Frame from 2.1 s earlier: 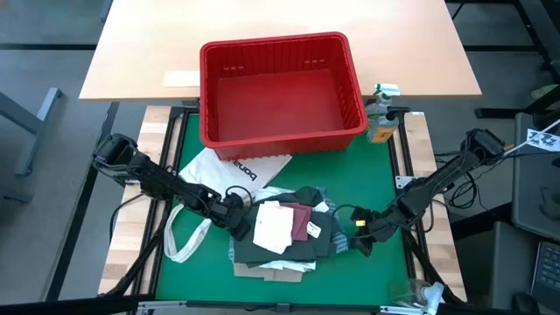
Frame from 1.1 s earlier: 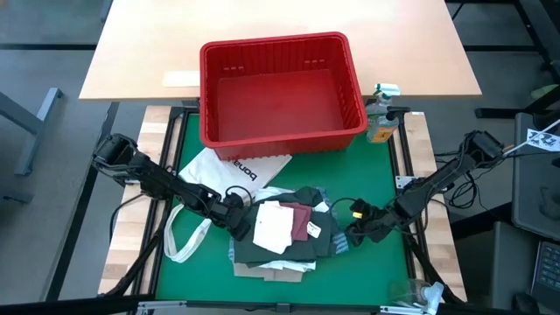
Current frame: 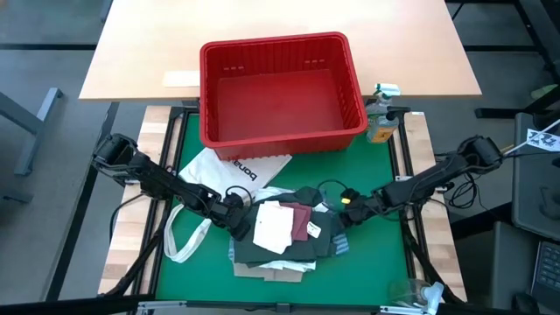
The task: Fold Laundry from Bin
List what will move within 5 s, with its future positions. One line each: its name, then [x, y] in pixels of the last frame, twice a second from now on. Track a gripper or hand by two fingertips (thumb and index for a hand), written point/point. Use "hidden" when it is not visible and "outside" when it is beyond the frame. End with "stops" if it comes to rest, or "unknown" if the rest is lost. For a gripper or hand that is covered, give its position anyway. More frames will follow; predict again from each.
stack of folded clothes: [285, 233] [285, 233] [283, 234] [279, 233] [279, 227] [279, 220] [279, 211] [279, 199] [279, 186] [279, 172] [279, 157]
robot's left gripper: [239, 226]/[242, 229] [240, 227]/[244, 230] [250, 232]/[253, 234] [256, 232]/[257, 232] [259, 234]/[259, 234] [261, 224]/[261, 224] [263, 213]/[263, 213] [265, 201]/[265, 201] [270, 189]/[270, 189] [272, 174]/[272, 174] [271, 158]/[271, 158]
robot's right gripper: [336, 223]/[341, 221] [323, 232]/[327, 230] [312, 231]/[316, 229] [299, 233]/[302, 231] [298, 232]/[301, 230] [296, 222]/[299, 221] [295, 209]/[297, 209] [295, 194]/[296, 195] [290, 184]/[291, 185] [287, 166]/[288, 168] [288, 151]/[289, 153]

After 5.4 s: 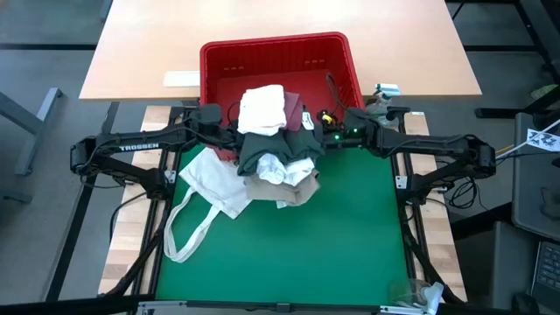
stack of folded clothes: [279, 145] [279, 144] [279, 142] [278, 134] [278, 119] [276, 105] [277, 94] [279, 88] [283, 98] stops
robot's left gripper: [272, 152]/[272, 152] [273, 154]/[273, 154] [272, 155]/[272, 155] [272, 141]/[272, 141] [270, 123]/[270, 123] [266, 110]/[266, 110] [264, 97]/[264, 97] [261, 93]/[261, 93] [258, 99]/[258, 99] [251, 104]/[254, 104] [245, 104]/[248, 103]
robot's right gripper: [287, 144]/[288, 146] [287, 142]/[288, 144] [286, 143]/[286, 145] [286, 130]/[286, 132] [290, 113]/[291, 115] [289, 102]/[291, 105] [291, 87]/[293, 90] [296, 81]/[299, 85] [303, 86]/[307, 89] [305, 92]/[310, 95] [311, 89]/[315, 92]

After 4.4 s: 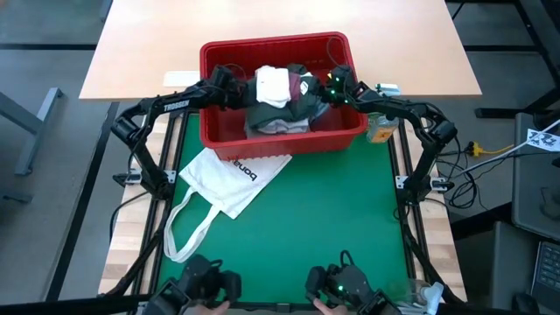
hand on the left: [227, 303]/[208, 296] [222, 302]/[202, 295] [217, 302]/[197, 295] [212, 301]/[191, 295] [212, 297]/[191, 291] [214, 293]/[195, 287] [228, 304]/[211, 297] [241, 301]/[226, 295] [244, 295]/[230, 289] [241, 291]/[226, 286] [237, 285]/[223, 280]
hand on the right: [315, 301]/[337, 296] [322, 295]/[343, 291] [328, 290]/[349, 286] [335, 284]/[354, 282] [332, 281]/[351, 278] [324, 294]/[343, 289] [314, 307]/[331, 300] [309, 300]/[325, 294] [305, 294]/[321, 287] [303, 287]/[318, 281] [304, 276]/[318, 272]
robot's left gripper: [253, 103]/[256, 103] [245, 103]/[248, 103] [245, 104]/[248, 103] [244, 97]/[247, 96] [245, 95]/[248, 94] [244, 79]/[247, 79] [260, 71]/[262, 71] [271, 93]/[275, 95] [270, 100]/[273, 102] [266, 83]/[269, 85] [260, 83]/[264, 85]
robot's right gripper: [305, 91]/[309, 95] [311, 89]/[316, 92] [311, 89]/[316, 92] [315, 78]/[320, 80] [320, 57]/[325, 59] [302, 63]/[307, 63] [294, 78]/[299, 76] [290, 96]/[295, 93] [290, 101]/[295, 99] [284, 78]/[290, 75] [293, 81]/[299, 79]

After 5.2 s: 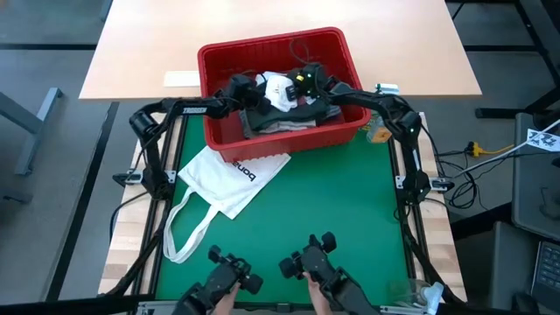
hand on the left: [238, 283]/[225, 278] [231, 294]/[217, 289] outside outside outside outside outside outside outside outside outside
hand on the right: [304, 273]/[318, 270] [307, 286]/[324, 281] outside outside outside outside outside outside outside outside outside
robot's left gripper: [261, 91]/[264, 93] [260, 85]/[263, 87] [257, 76]/[260, 79] [247, 106]/[247, 107] [226, 141]/[226, 142] [221, 160]/[221, 160] [223, 168]/[223, 168] stops
robot's right gripper: [294, 86]/[301, 83] [293, 80]/[300, 78] [296, 71]/[300, 68] [320, 88]/[320, 87] [332, 135]/[332, 133] [331, 164]/[331, 162] [336, 178]/[336, 176] [339, 190]/[339, 188] [344, 193]/[345, 191] [345, 187]/[345, 185] [352, 180]/[352, 178]

